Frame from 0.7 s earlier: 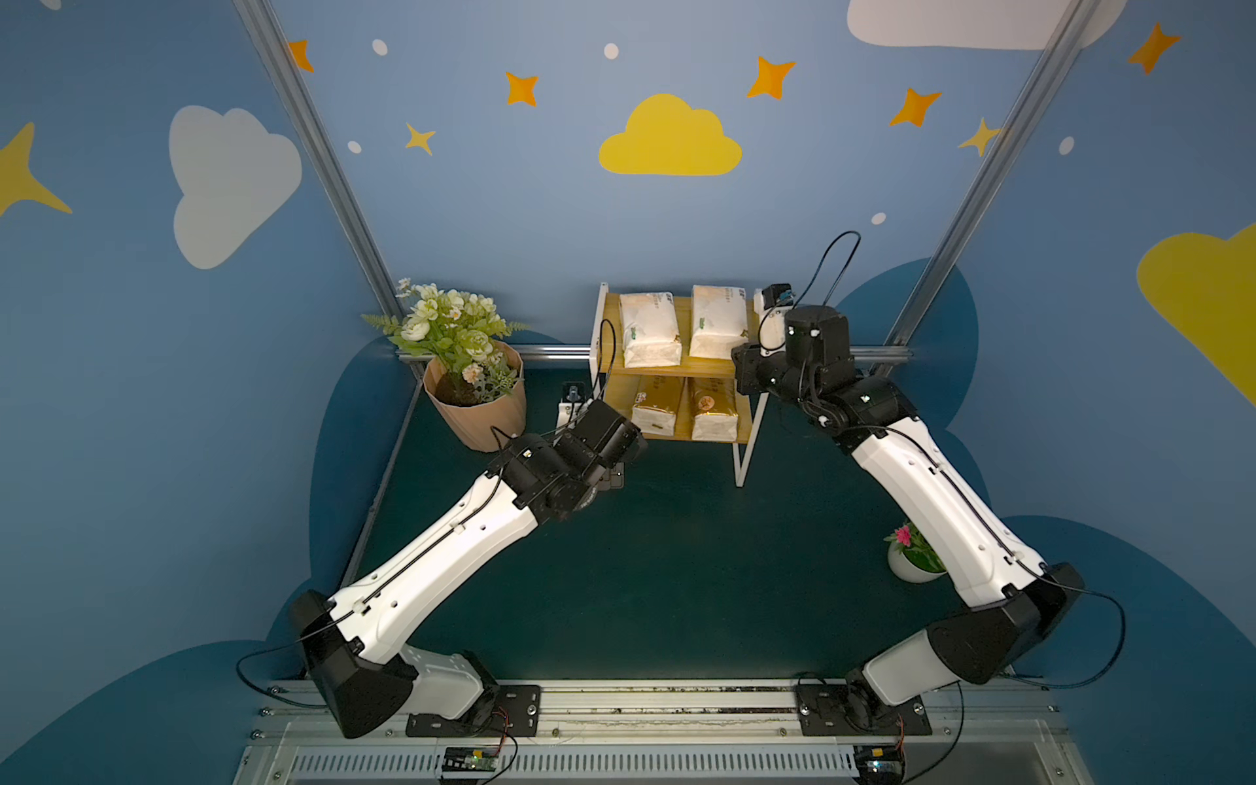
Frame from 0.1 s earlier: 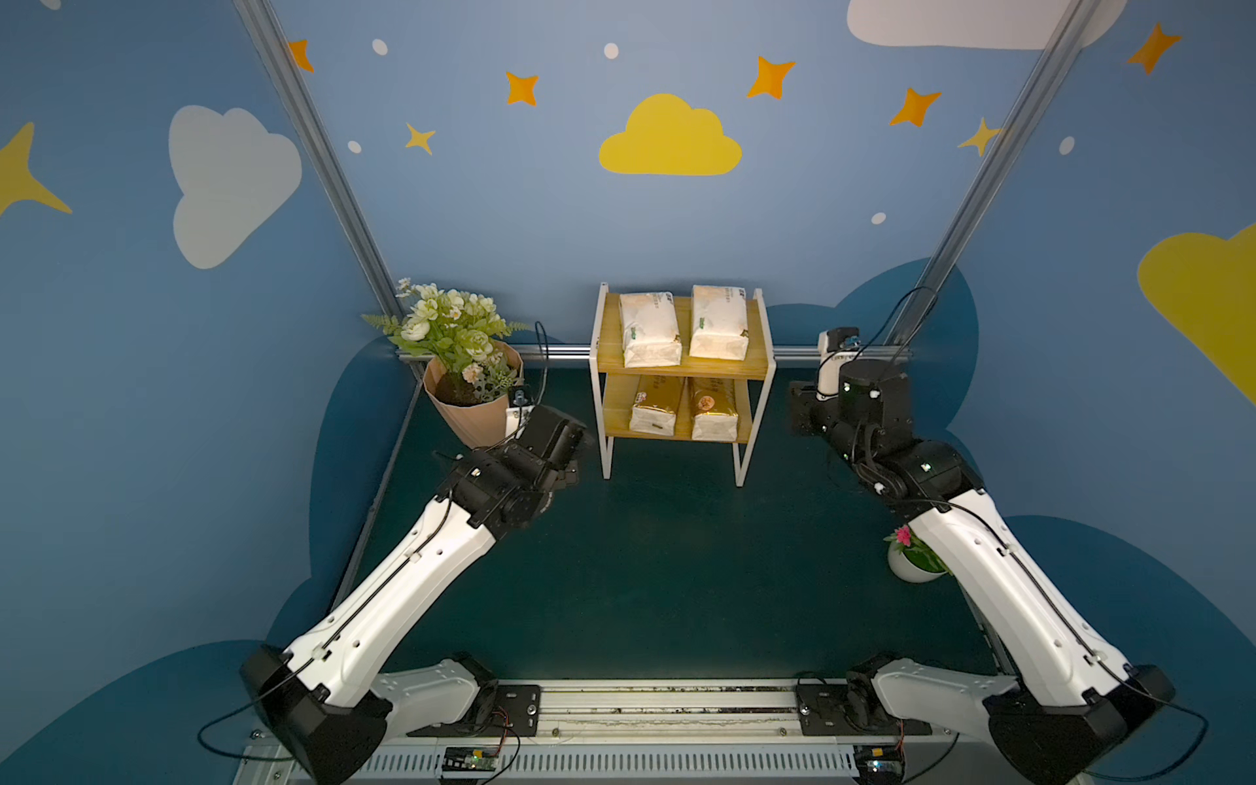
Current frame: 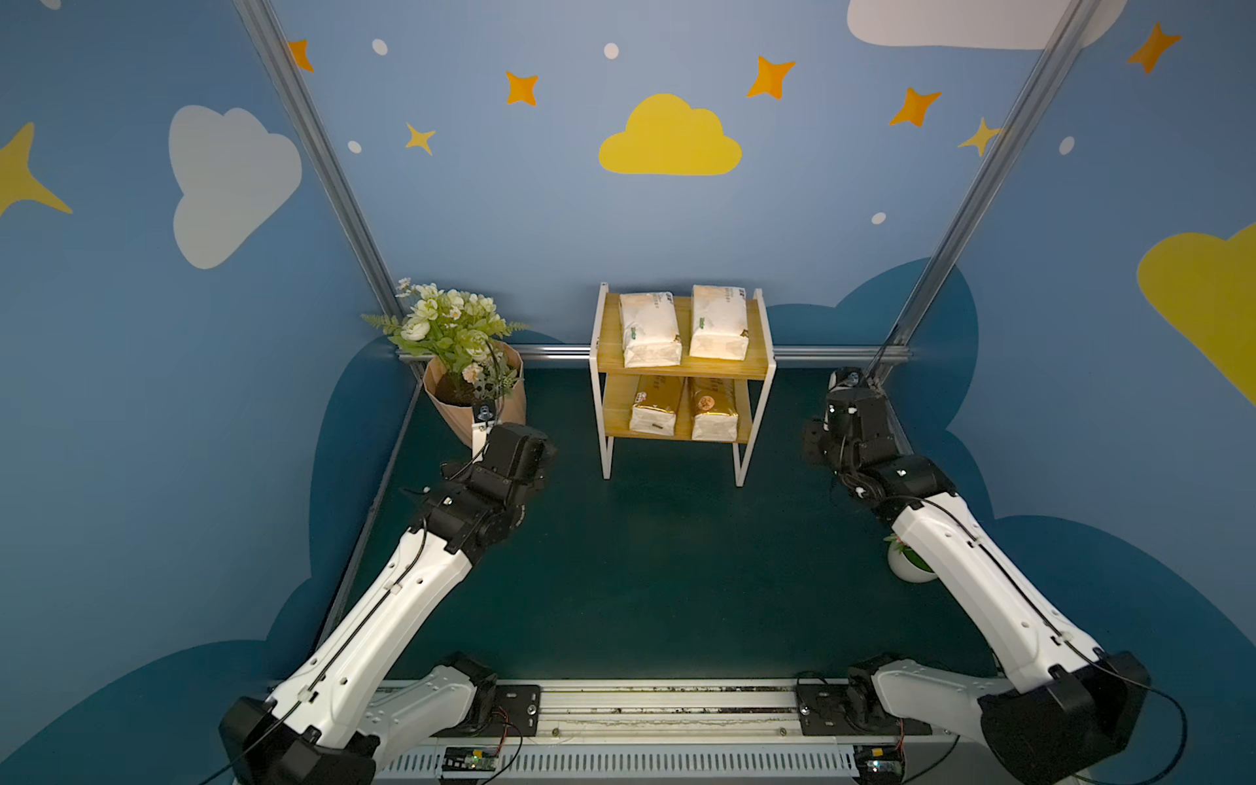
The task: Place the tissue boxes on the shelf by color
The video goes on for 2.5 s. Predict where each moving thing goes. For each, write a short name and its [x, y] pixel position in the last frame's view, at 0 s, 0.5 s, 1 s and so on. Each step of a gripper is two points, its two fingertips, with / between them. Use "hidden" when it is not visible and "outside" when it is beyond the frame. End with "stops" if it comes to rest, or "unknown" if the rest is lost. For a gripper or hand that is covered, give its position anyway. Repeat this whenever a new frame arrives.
robot's left gripper: [460, 465]/[519, 454] [460, 491]/[510, 485] [471, 484]/[518, 481] [478, 481]/[525, 478] stops
robot's right gripper: [815, 427]/[836, 429] [826, 498]/[862, 504] [808, 479]/[843, 481] [810, 483]/[848, 484] [797, 481]/[844, 483] [796, 481]/[843, 483]

